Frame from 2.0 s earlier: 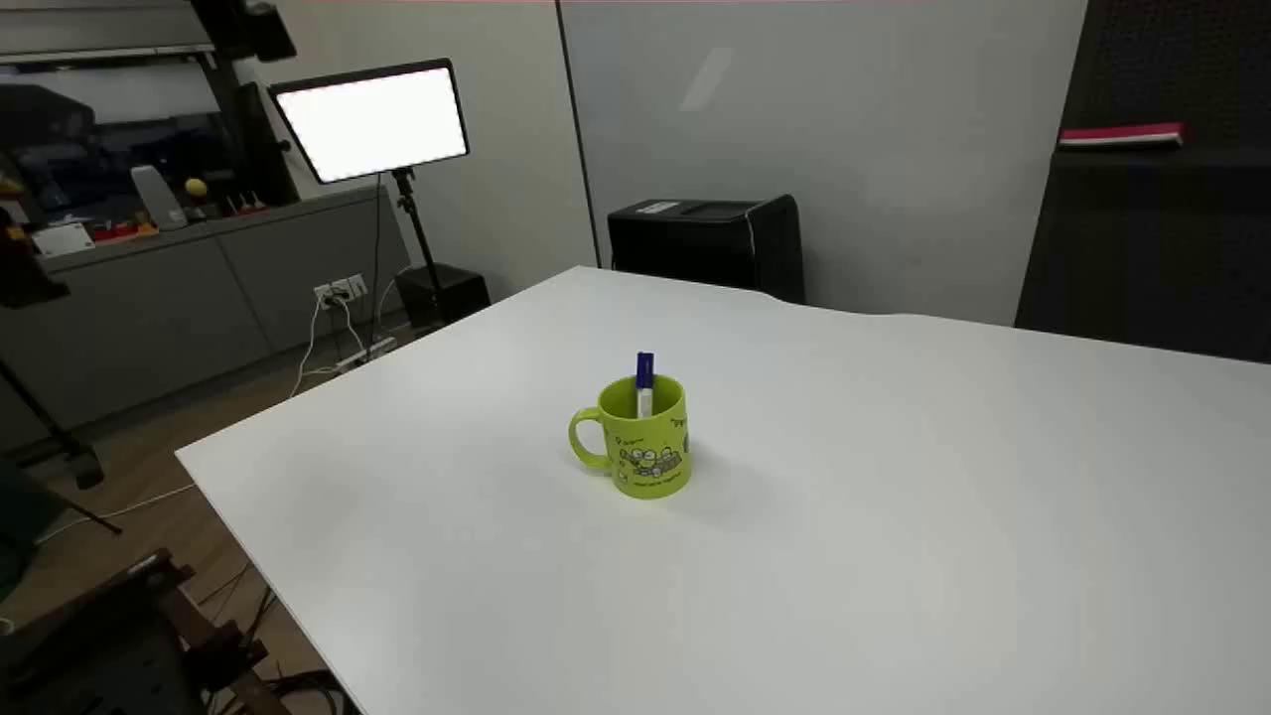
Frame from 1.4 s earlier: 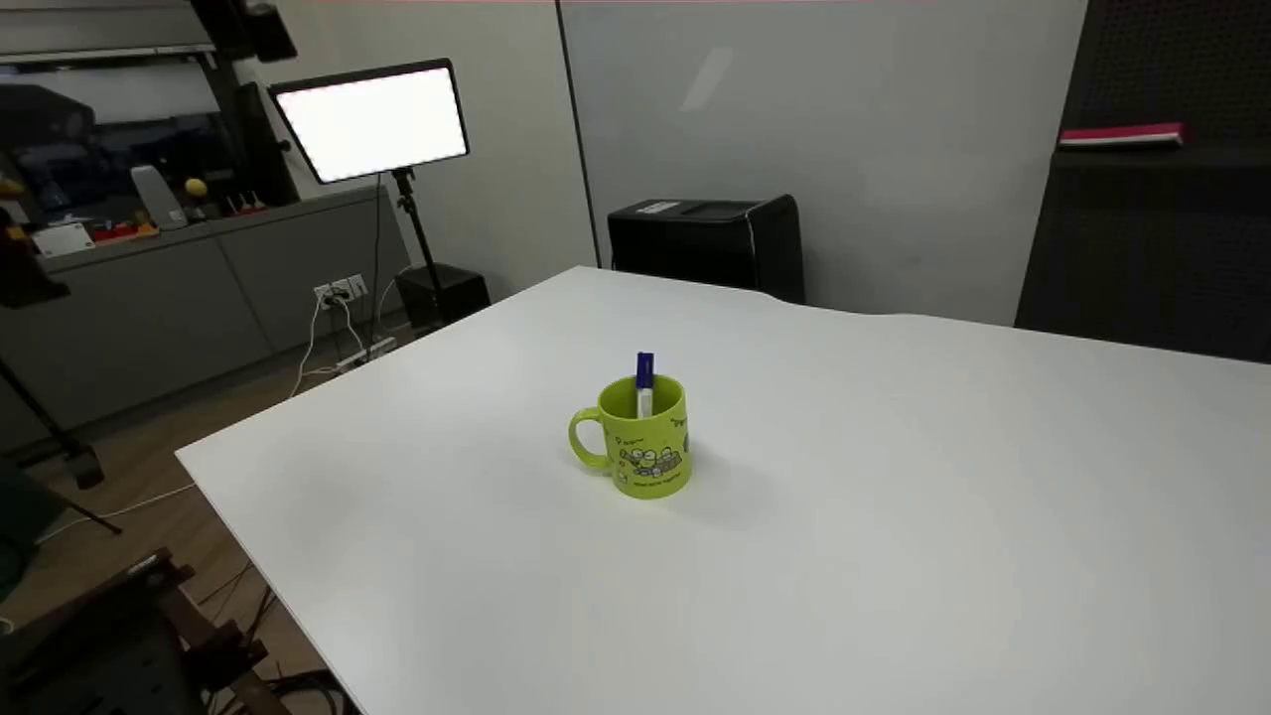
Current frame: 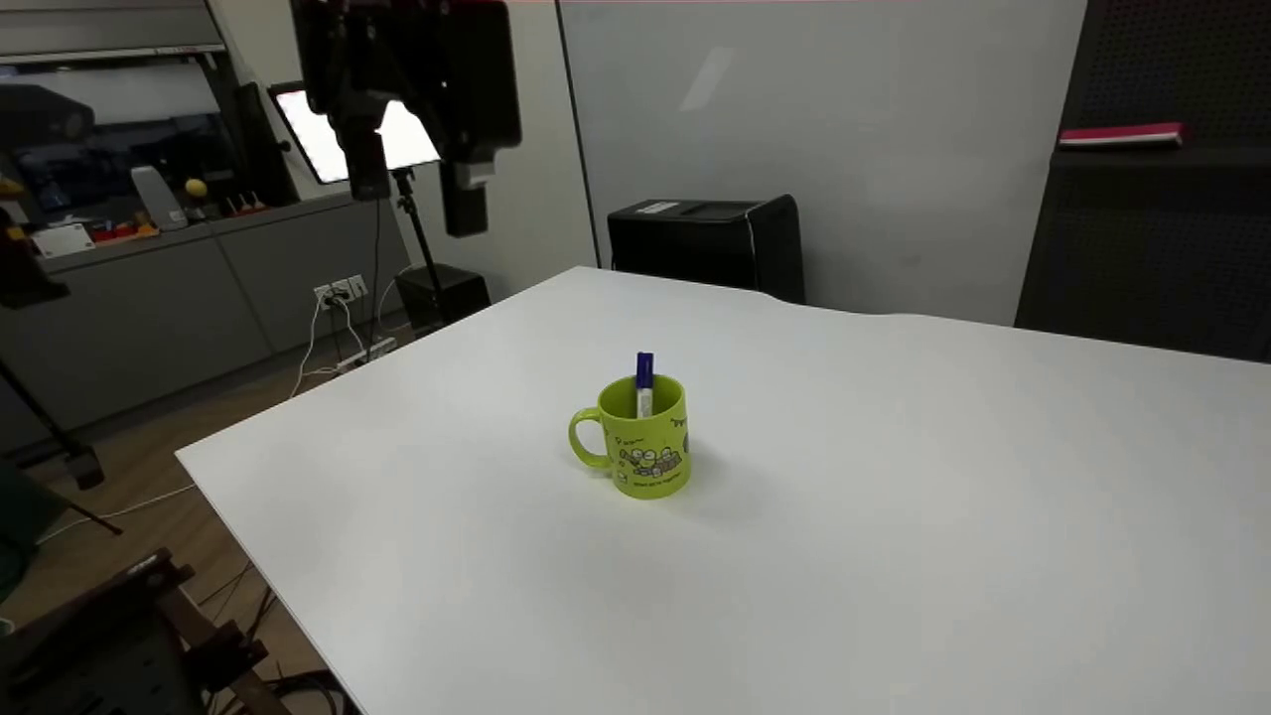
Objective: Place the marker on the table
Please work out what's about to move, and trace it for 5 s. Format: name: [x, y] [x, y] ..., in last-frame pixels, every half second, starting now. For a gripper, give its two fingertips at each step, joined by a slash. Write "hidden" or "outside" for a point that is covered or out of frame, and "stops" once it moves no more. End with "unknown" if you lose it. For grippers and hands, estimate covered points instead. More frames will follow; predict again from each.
gripper: [468, 228]/[380, 197] [559, 234]/[466, 204] [559, 232]/[466, 202] [568, 302]/[480, 265] [608, 380]/[524, 341] [657, 380]/[575, 348] [699, 379]/[621, 351] [716, 393]/[643, 369] [707, 376]/[637, 355] [706, 364]/[638, 343] [692, 367]/[627, 347]

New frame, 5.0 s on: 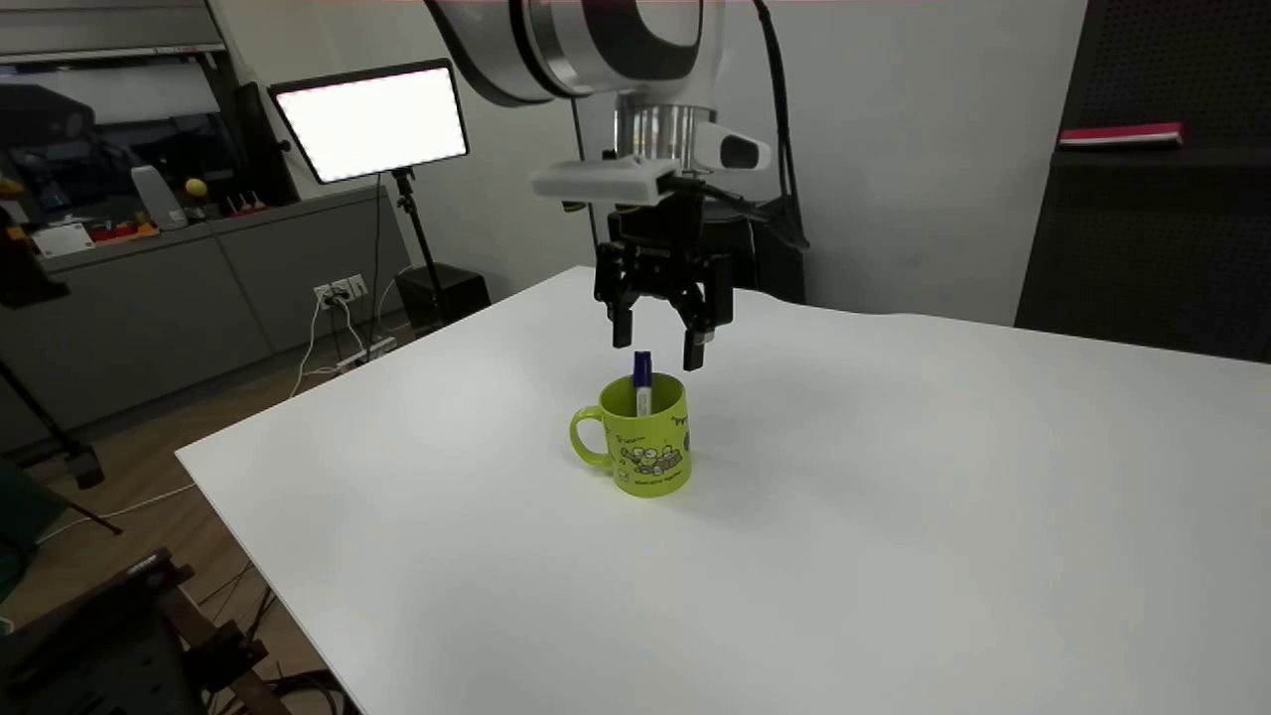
gripper: [692, 367]/[627, 347] [679, 380]/[629, 363] [662, 383]/[645, 377] [658, 382]/[657, 382] [673, 358]/[673, 358] [692, 338]/[670, 334] [708, 339]/[652, 328] [712, 346]/[645, 332] [710, 357]/[644, 342] [698, 366]/[655, 355] [680, 365]/[672, 363]

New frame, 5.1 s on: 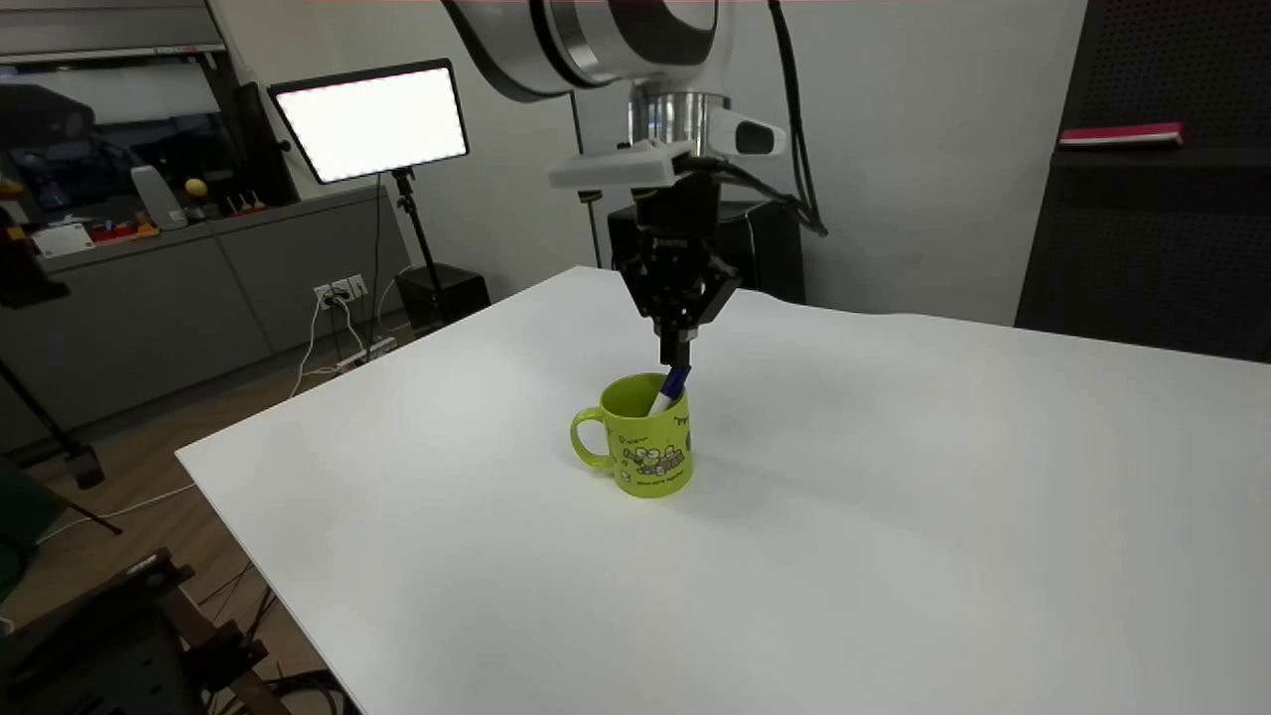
white marker with blue cap: [655, 411] [655, 411] [655, 411] [655, 411] [657, 412] [666, 412] [678, 392] [713, 326] [748, 336] [771, 419] [759, 506]
gripper: [679, 364]/[673, 363] [693, 370]/[658, 361] [708, 372]/[642, 355] [715, 378]/[649, 360] [697, 401]/[661, 389] [688, 396]/[672, 391] [701, 360]/[685, 357] [725, 288]/[707, 287] [797, 247]/[775, 251] [788, 373]/[767, 372] [767, 454]/[747, 450]

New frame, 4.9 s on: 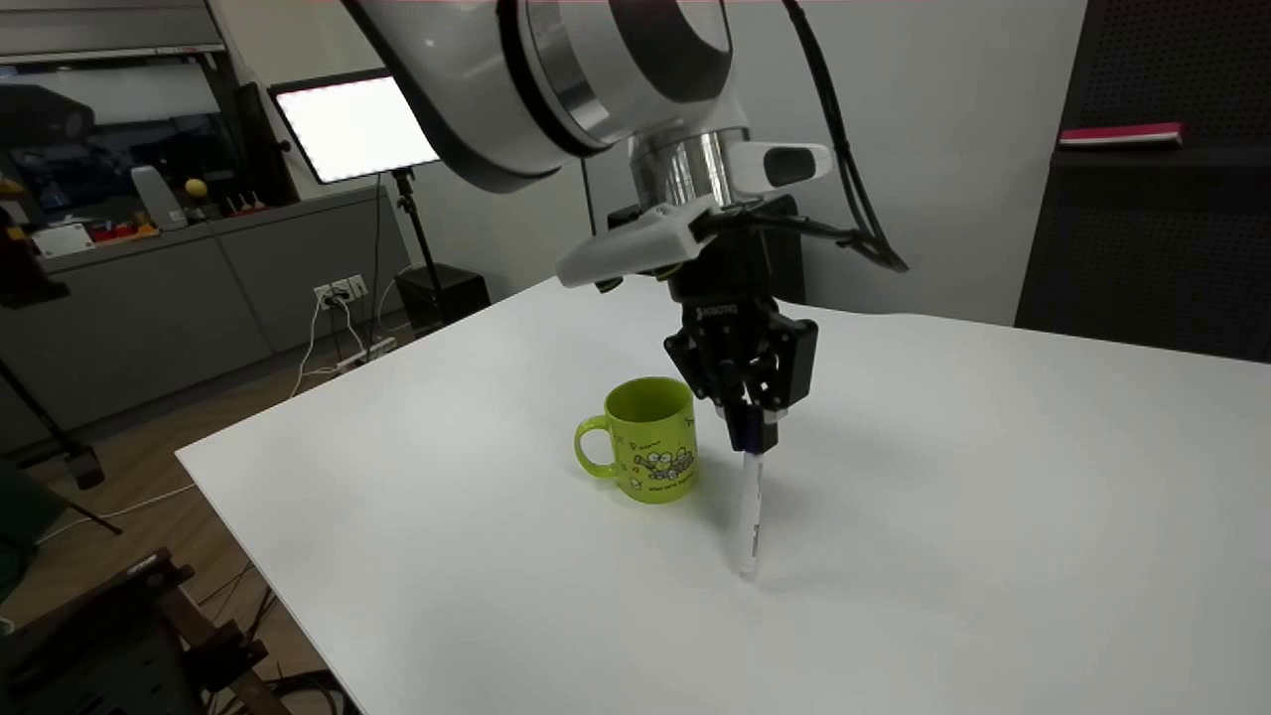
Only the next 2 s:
white marker with blue cap: [751, 496] [814, 565] [864, 572] stops
gripper: [769, 447]/[748, 444] [783, 466]/[730, 456] [770, 432]/[692, 412] [719, 357]/[642, 341] [684, 342]/[605, 326]

